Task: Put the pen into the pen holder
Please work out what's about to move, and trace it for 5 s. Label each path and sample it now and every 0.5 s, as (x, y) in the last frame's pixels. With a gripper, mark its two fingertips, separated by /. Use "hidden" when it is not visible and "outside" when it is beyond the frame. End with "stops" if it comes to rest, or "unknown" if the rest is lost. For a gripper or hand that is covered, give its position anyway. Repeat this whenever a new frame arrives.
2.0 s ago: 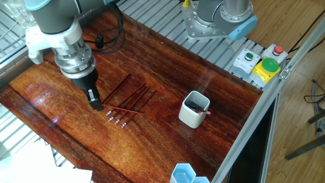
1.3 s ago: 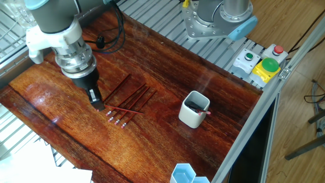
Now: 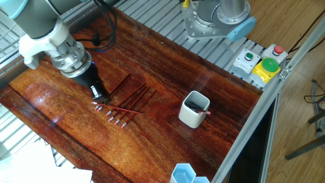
red pencil with pink eraser: (118, 108) (118, 108) (118, 108) (118, 108) (118, 108) (118, 108) (118, 108) (118, 108) (117, 107) (114, 105) (112, 104)
gripper: (109, 102)/(107, 96) (110, 101)/(109, 96) (115, 99)/(113, 93) (112, 104)/(110, 98) (111, 106)/(109, 100) (110, 107)/(108, 101) (110, 108)/(108, 102) (110, 109)/(108, 103) (110, 109)/(108, 104) (107, 110)/(106, 106) (105, 108)/(105, 108)

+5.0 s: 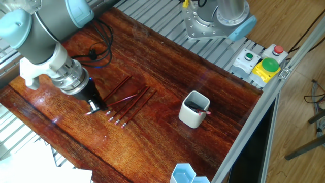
red pencil with pink eraser: (112, 104) (112, 103) (108, 92) (92, 83) (90, 77) (89, 73) (101, 75) (113, 77) (126, 73) (139, 69) (147, 66)
gripper: (105, 108)/(105, 108) (105, 107)/(104, 107) (105, 96)/(105, 96) (93, 86)/(92, 86) (80, 76)/(80, 75) (84, 77)/(84, 77) (92, 79)/(92, 79) (107, 81)/(107, 80) (112, 80)/(112, 79) (138, 68)/(137, 68) (140, 70)/(140, 70)

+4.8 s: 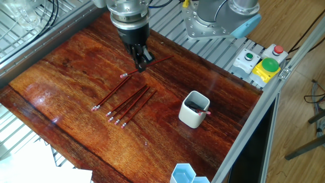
red pencil with pink eraser: (147, 66) (152, 66) (170, 68) (167, 76) (175, 81) (186, 90) (190, 98) (191, 101) (192, 105) (191, 102) (191, 100)
gripper: (141, 69)/(141, 69) (146, 68)/(146, 68) (169, 68)/(169, 68) (159, 79)/(159, 79) (174, 85)/(173, 85) (182, 97)/(182, 97) (185, 106)/(184, 105) (186, 109)/(186, 109) (185, 110)/(185, 110) (184, 109)/(184, 109) (185, 102)/(185, 102)

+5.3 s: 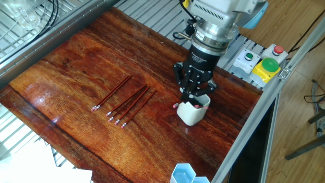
red pencil with pink eraser: (190, 98) (188, 98) (186, 99) (185, 101) (185, 101) (185, 100) (186, 101) (187, 105) stops
gripper: (185, 99)/(185, 99) (184, 100)/(184, 99) (180, 101)/(179, 101) (180, 105)/(180, 105) (179, 105)/(179, 105) (187, 105)/(177, 98) (193, 103)/(181, 95) (192, 90)/(182, 84) (172, 89)/(163, 83) (160, 96)/(154, 91) (161, 91)/(156, 88)

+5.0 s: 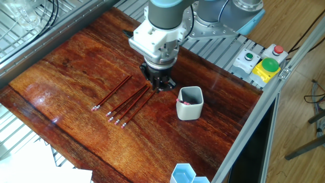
gripper: (160, 92)/(155, 88) (167, 88)/(160, 83) (174, 80)/(167, 75) (177, 74)/(169, 69) (177, 76)/(168, 70) (173, 82)/(164, 76) (178, 78)/(169, 73) (182, 77)/(172, 72) (172, 87)/(162, 82) (169, 105)/(159, 98) (168, 109)/(158, 103)

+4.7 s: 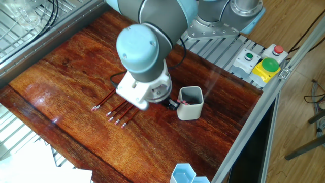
gripper: (169, 107)/(159, 100) (168, 109)/(159, 104) (167, 112)/(159, 107) (162, 112)/(151, 106) (146, 112)/(136, 107) (148, 111)/(139, 105) (145, 111)/(135, 104) (141, 115)/(132, 108) (141, 115)/(132, 110) (139, 117)/(131, 111) (138, 118)/(130, 113)

